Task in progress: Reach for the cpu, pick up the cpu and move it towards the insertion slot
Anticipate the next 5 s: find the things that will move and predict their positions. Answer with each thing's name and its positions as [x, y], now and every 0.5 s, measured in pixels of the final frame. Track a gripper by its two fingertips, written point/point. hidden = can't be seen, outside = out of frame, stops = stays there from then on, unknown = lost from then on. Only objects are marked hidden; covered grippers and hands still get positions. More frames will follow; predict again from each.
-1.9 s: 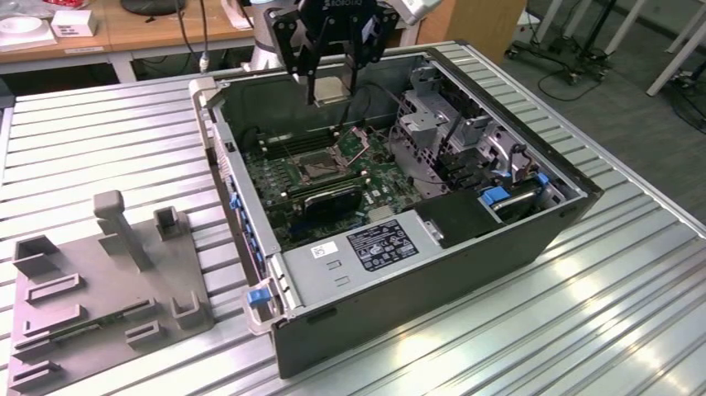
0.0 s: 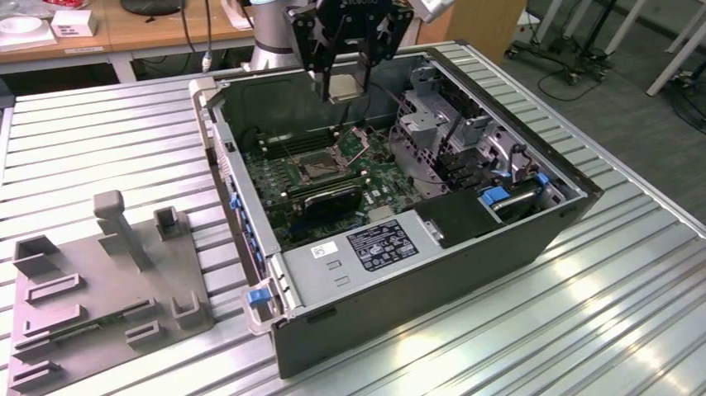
square silver CPU: [344, 87] [343, 85] [342, 84] [340, 82] [339, 81] [337, 79] [334, 76] [332, 74] stops
black robot gripper: [325, 100]/[365, 91] [324, 98]/[364, 90] [323, 97]/[363, 89] [322, 95]/[361, 88] [321, 93]/[360, 86] [319, 91]/[358, 84] [317, 88]/[354, 81] [315, 86]/[352, 79] stops

